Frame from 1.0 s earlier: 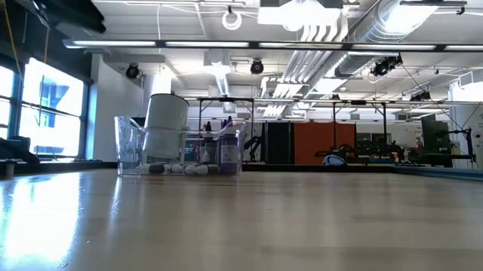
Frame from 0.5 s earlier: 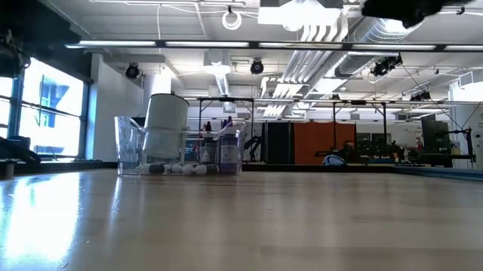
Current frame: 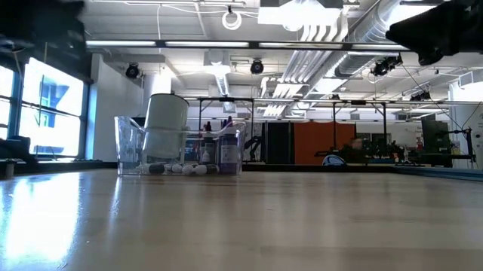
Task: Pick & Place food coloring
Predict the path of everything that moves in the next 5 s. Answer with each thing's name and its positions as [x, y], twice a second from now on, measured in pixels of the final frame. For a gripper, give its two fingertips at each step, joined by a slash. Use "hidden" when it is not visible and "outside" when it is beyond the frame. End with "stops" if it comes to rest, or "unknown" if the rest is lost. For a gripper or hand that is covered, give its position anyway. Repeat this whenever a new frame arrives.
robot's left gripper: outside [131, 71]/[124, 66] [128, 78]/[121, 73] [124, 95]/[116, 90] [120, 103]/[113, 98] [120, 73]/[113, 66] [119, 66]/[111, 59] stops
robot's right gripper: [389, 29]/[385, 33] [392, 57]/[388, 60] [392, 55]/[388, 59] [393, 66]/[389, 69] stops

